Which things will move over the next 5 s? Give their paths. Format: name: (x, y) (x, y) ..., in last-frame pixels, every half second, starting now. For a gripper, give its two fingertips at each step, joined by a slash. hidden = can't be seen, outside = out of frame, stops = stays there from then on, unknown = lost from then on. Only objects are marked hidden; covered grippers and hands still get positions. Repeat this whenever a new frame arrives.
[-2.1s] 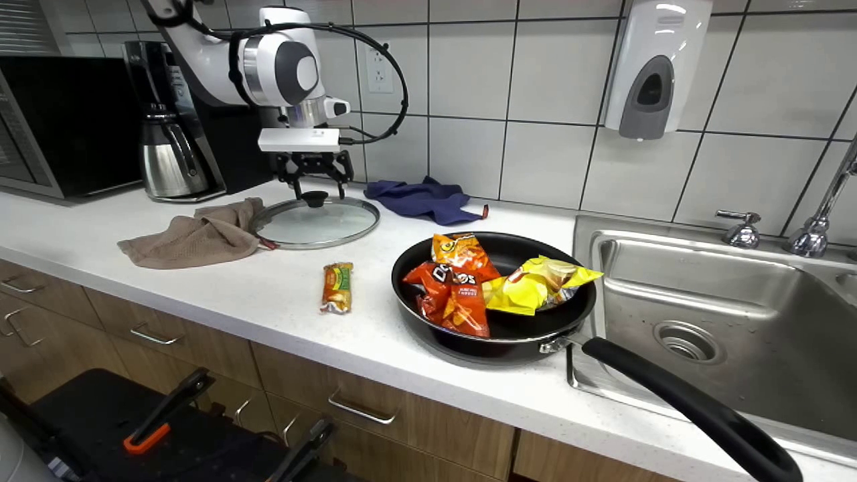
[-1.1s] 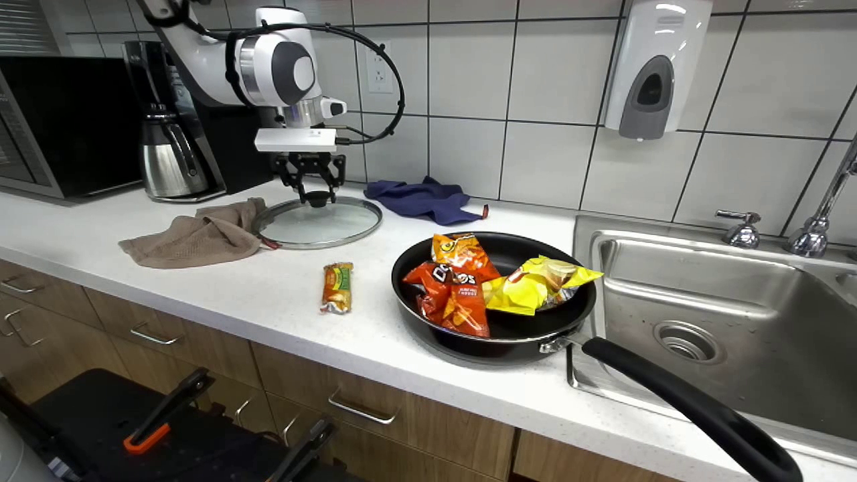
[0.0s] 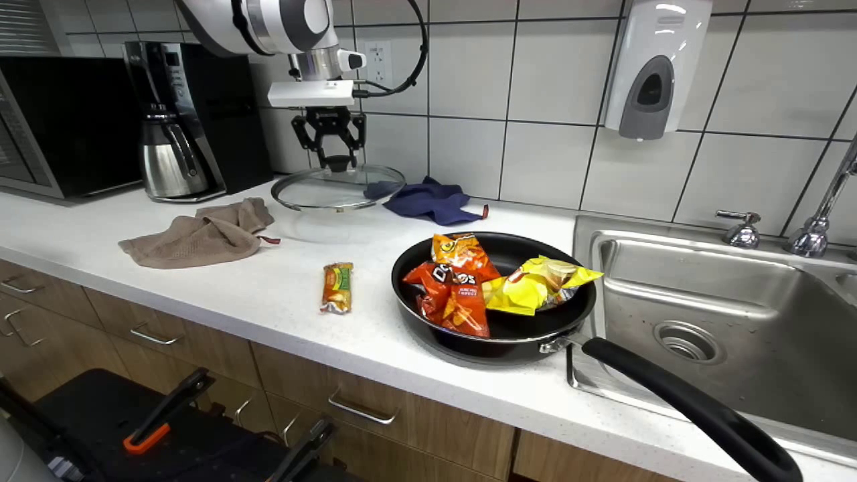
glass lid with black knob: (339, 186) (359, 184) (378, 190) (394, 202) (427, 215) (465, 233) (488, 245) (501, 252) (502, 260) (501, 266) (502, 267)
gripper: (353, 165)/(326, 167) (376, 162)/(347, 163) (396, 168)/(366, 168) (414, 176)/(383, 174) (448, 187)/(416, 183) (489, 203)/(453, 198) (509, 211)/(473, 205) (521, 218)/(484, 210) (522, 226)/(485, 218) (521, 234)/(485, 225) (519, 237)/(484, 228)

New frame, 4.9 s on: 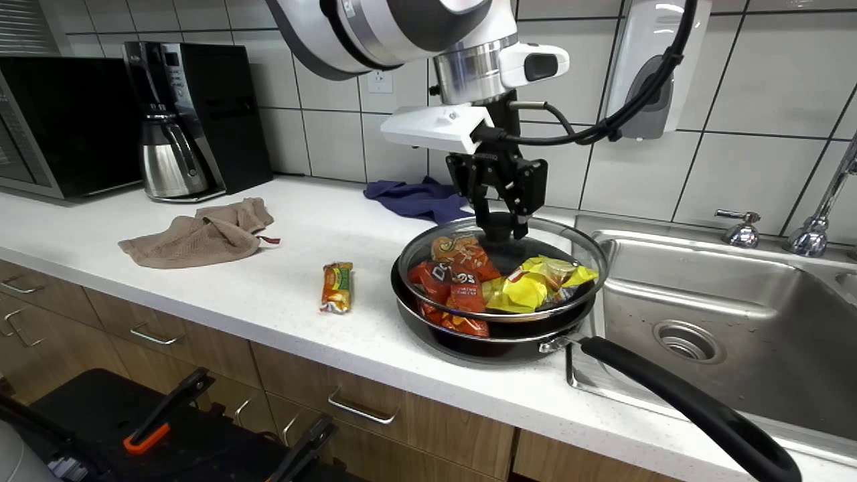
gripper: (520, 235)/(486, 226) (515, 245)/(481, 235) (514, 246)/(480, 235) (511, 248)/(479, 236) (513, 243)/(471, 227) (509, 229)/(462, 213) (472, 202)/(426, 192) (438, 188)/(392, 182) (403, 188)/(356, 183) (366, 165)/(317, 164) (359, 155)/(308, 155)

